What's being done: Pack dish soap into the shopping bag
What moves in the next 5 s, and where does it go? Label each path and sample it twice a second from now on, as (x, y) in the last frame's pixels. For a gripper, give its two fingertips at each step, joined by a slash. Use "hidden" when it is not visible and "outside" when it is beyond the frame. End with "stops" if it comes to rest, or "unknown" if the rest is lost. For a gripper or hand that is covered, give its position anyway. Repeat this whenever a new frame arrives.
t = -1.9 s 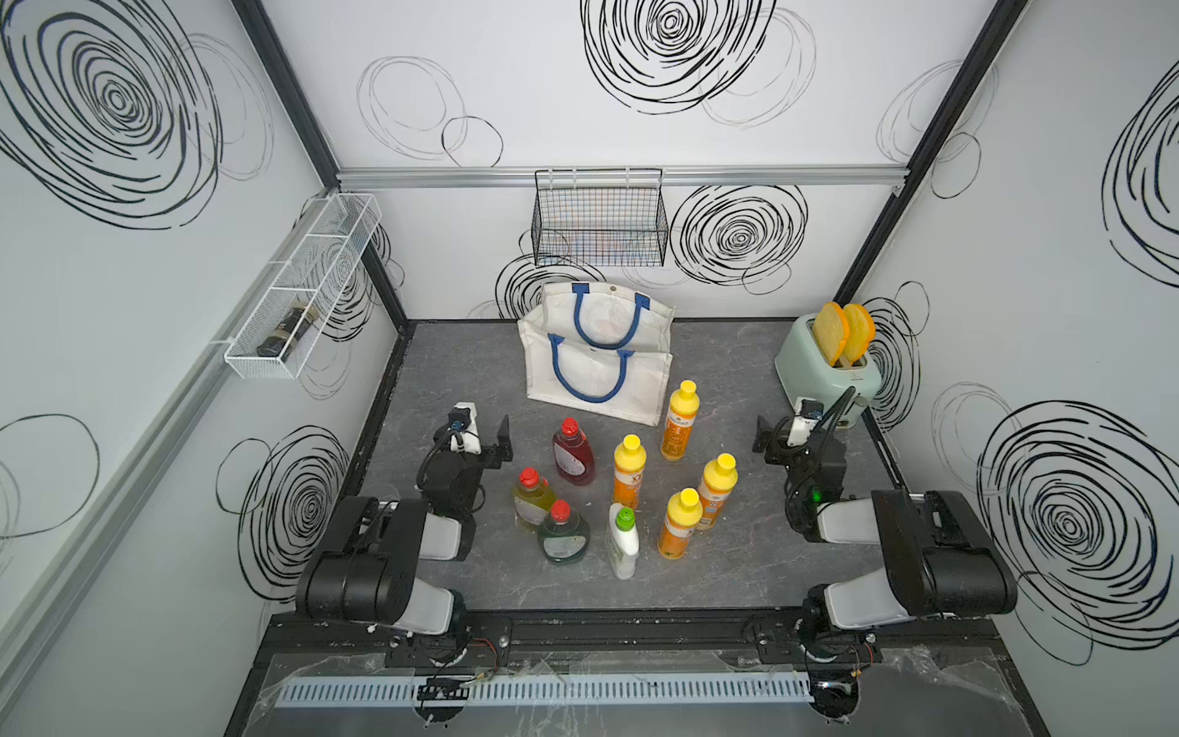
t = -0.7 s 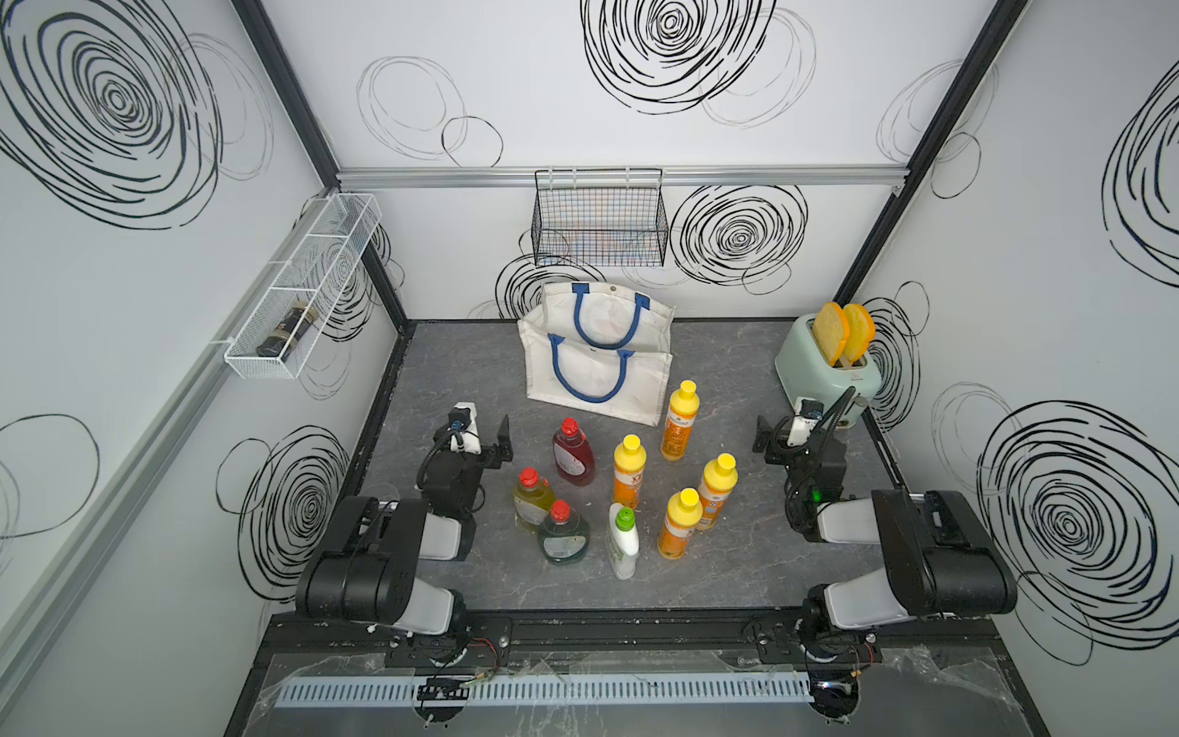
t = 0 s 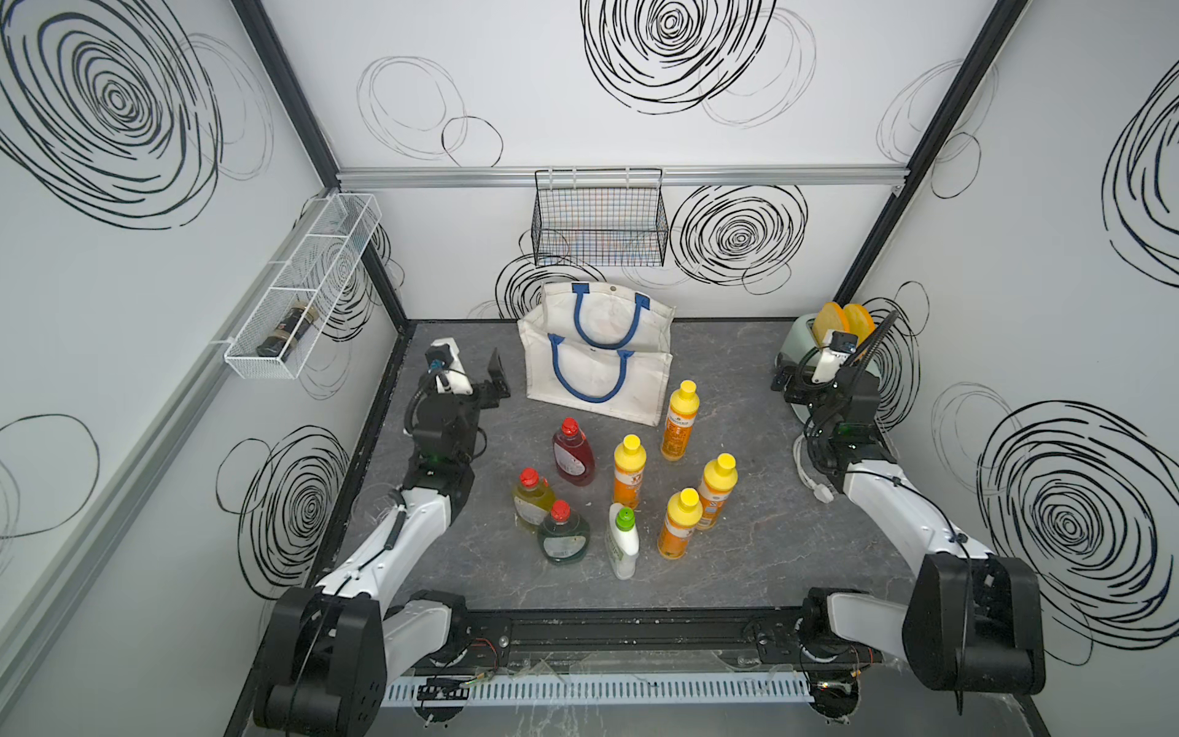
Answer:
white tote bag with blue handles: (597, 352) (597, 352) (597, 352) (597, 352) (601, 352) (621, 360) (637, 368) stops
left gripper: (496, 350)/(448, 350) (540, 310)/(521, 310) (524, 317)/(511, 311) (525, 324)/(517, 314) (534, 329)/(529, 319) (549, 336)/(545, 326) (578, 343)/(573, 335) (588, 339)/(582, 332) (584, 356)/(580, 350) stops
right gripper: (779, 354)/(820, 352) (757, 286)/(777, 284) (676, 313)/(689, 305) (644, 330)/(653, 320) (654, 332)/(659, 324) (681, 335)/(684, 328) (700, 343)/(704, 333) (706, 354)/(715, 343) (687, 402)/(707, 389) (698, 428)/(717, 418) (709, 455)/(728, 447)

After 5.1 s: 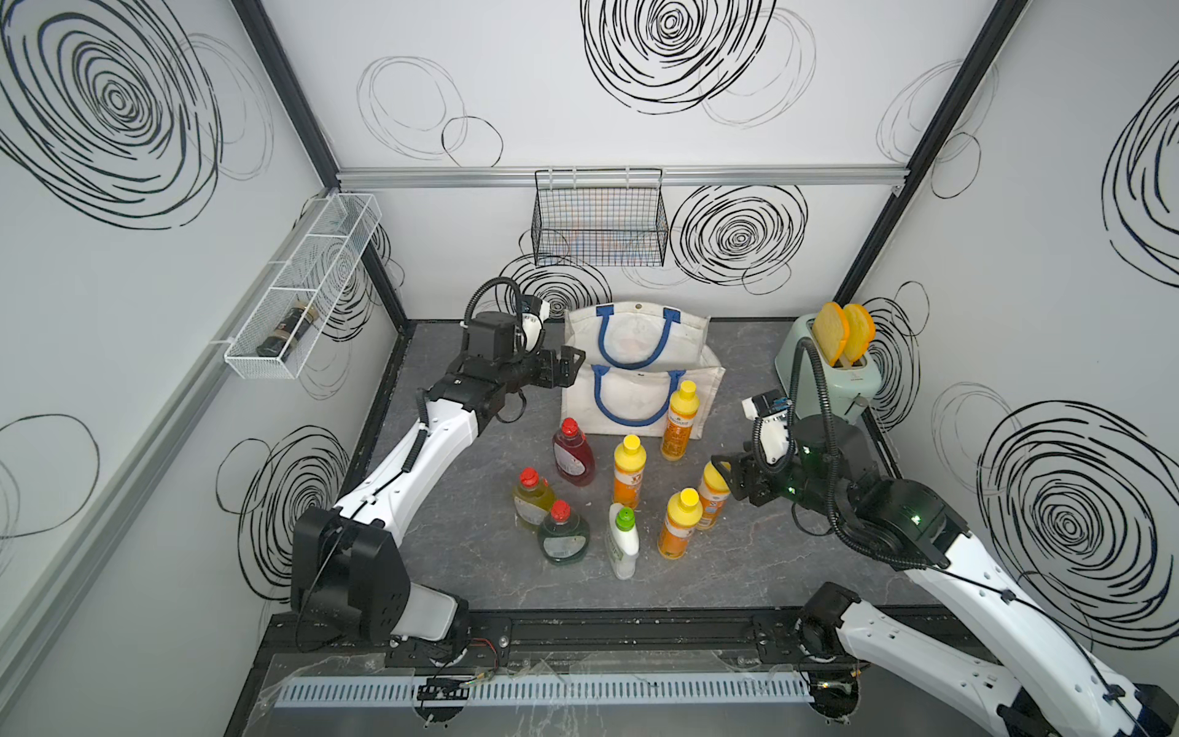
orange dish soap bottle with yellow cap: (715, 490) (715, 490) (713, 490) (713, 490) (710, 484) (708, 458) (720, 409) (728, 367) (733, 339) (724, 313) (698, 289)
right gripper: (711, 461)/(730, 453) (711, 468)/(730, 457) (707, 466)/(724, 455) (711, 466)/(724, 455) (710, 455)/(723, 446) (710, 429)/(723, 419) (724, 371)/(736, 362) (732, 323)/(743, 314) (735, 289)/(746, 280) (726, 260)/(737, 251) (700, 238)/(711, 230)

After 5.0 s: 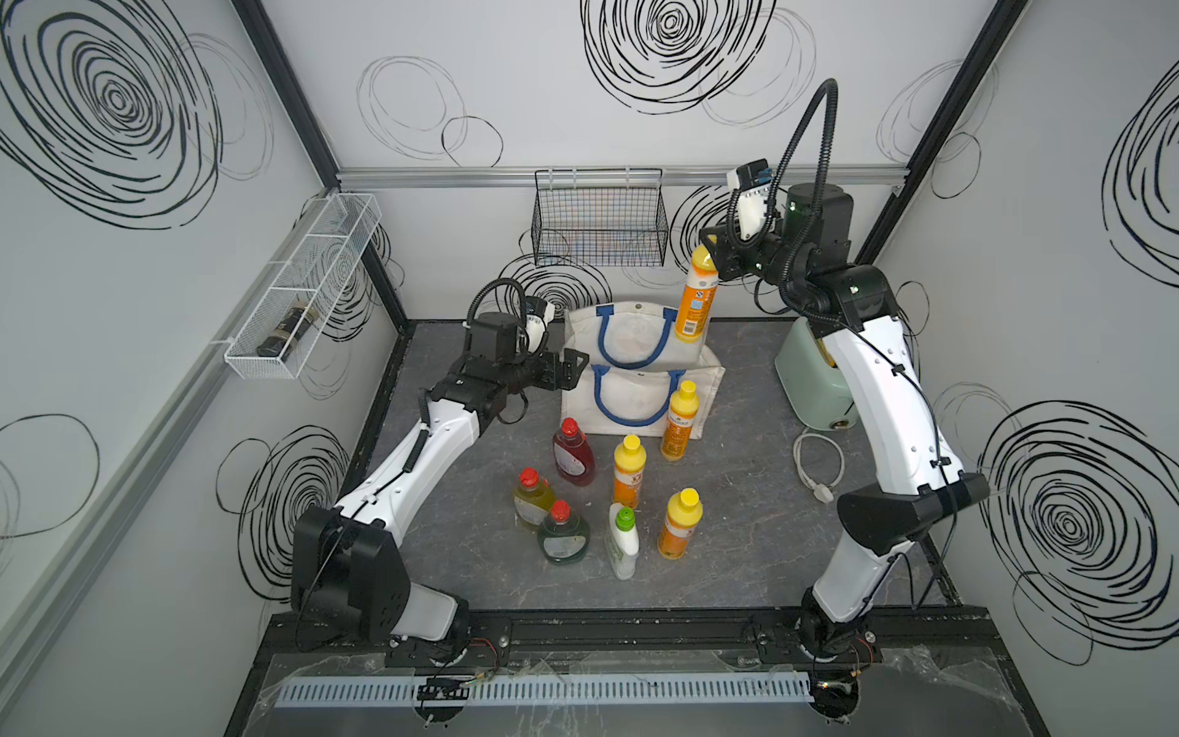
orange dish soap bottle with yellow cap: (698, 289) (694, 312) (690, 334) (691, 346) stops
right gripper: (700, 238)/(711, 230) (693, 266)/(704, 259) (687, 295)/(696, 287) (687, 309)/(698, 301) (689, 317)/(700, 310) (688, 324)/(699, 316) (688, 325)/(699, 316) (690, 323)/(702, 313) (692, 320)/(704, 311) (695, 333)/(710, 324) (702, 368)/(722, 359)

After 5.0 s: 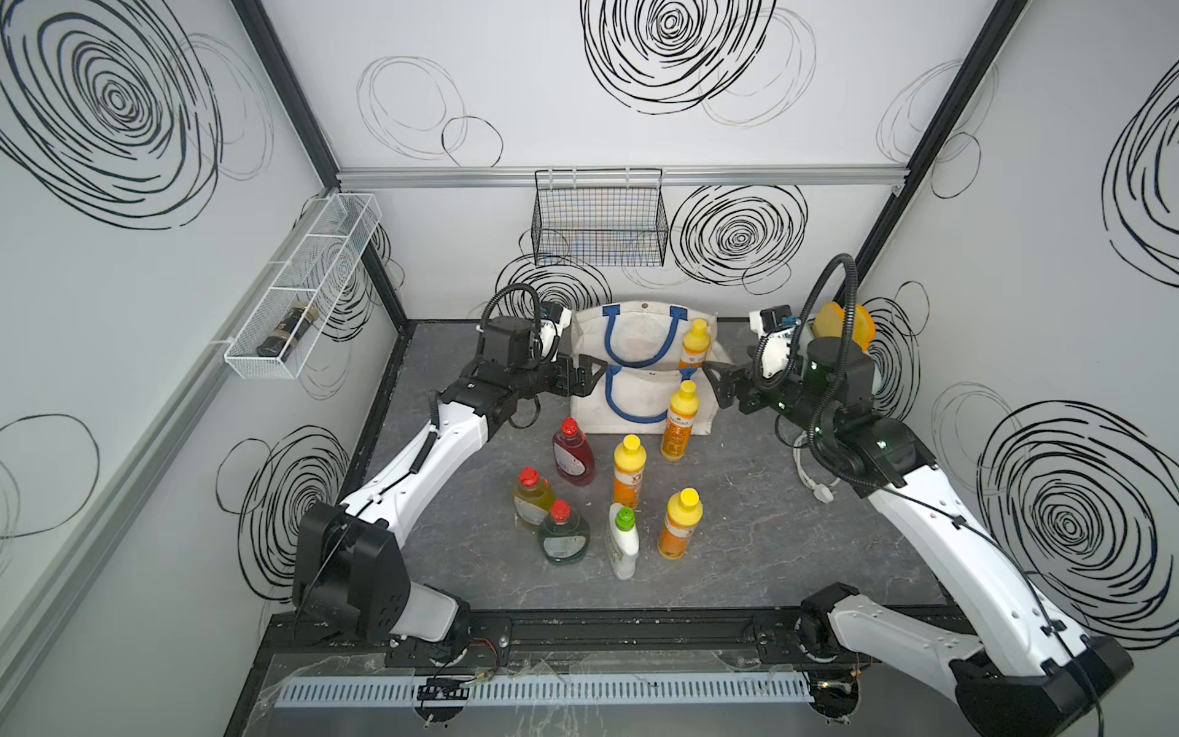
right gripper: (702, 368)/(722, 359) (683, 403)/(705, 394) (680, 437)/(709, 431) (656, 495)/(687, 483) (666, 492)/(697, 482) (669, 502)/(700, 490) (666, 513)/(698, 497) (672, 508)/(699, 494) (677, 502)/(700, 491) (677, 500)/(700, 488) (681, 488)/(704, 475)

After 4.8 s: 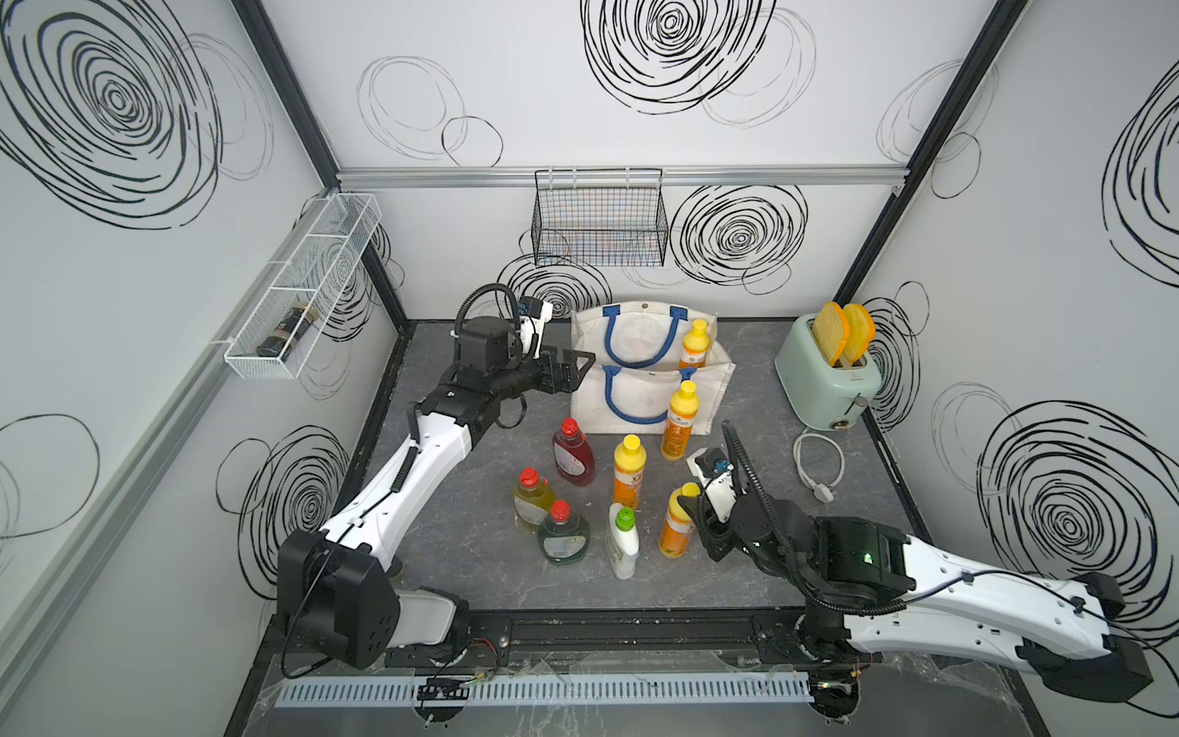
orange dish soap bottle with yellow cap: (682, 521) (692, 494) (697, 455) (699, 418) (706, 387) (707, 359) (710, 342) (712, 319) (712, 303) (706, 313) (705, 334)
right gripper: (676, 499)/(700, 486) (689, 470)/(711, 458) (695, 428)/(715, 416) (699, 386)/(719, 375) (704, 346)/(726, 335) (706, 311)/(728, 302) (711, 293)/(733, 284) (715, 269)/(737, 260) (717, 254)/(738, 244) (709, 267)/(729, 258) (707, 291)/(726, 283)

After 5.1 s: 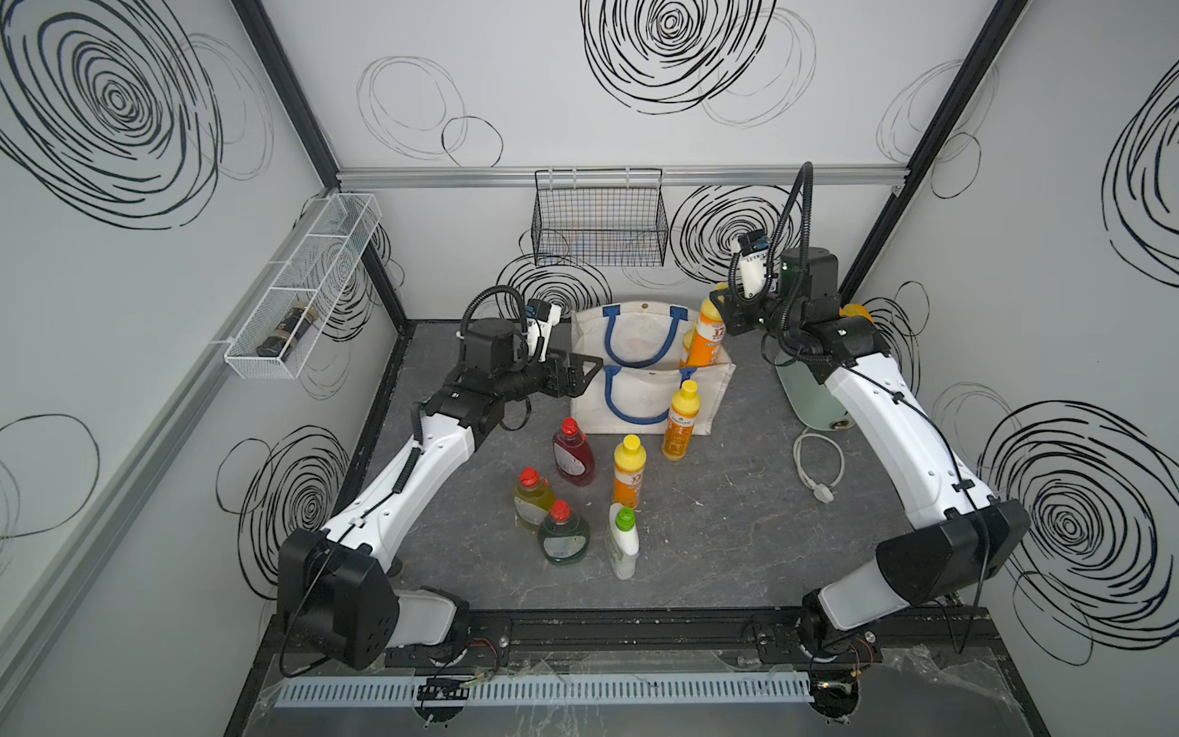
orange dish soap bottle with yellow cap: (707, 339) (709, 351) (707, 364) (704, 372) (701, 377) stops
left gripper: (604, 361)/(599, 356) (604, 361)/(599, 356) (604, 361)/(599, 356) (604, 361)/(599, 356) (606, 363)/(601, 357) (606, 363)/(601, 357) (606, 363)/(601, 357) (607, 364)/(601, 358) (620, 372)/(610, 362) (629, 356)/(615, 346) (622, 361)/(607, 349)
right gripper: (709, 297)/(728, 289) (713, 313)/(731, 305) (707, 332)/(724, 325) (704, 343)/(720, 336) (701, 348)/(717, 341) (696, 354)/(713, 346) (691, 350)/(713, 342) (695, 346)/(717, 339) (702, 345)/(725, 339) (704, 360)/(728, 353) (691, 409)/(713, 401)

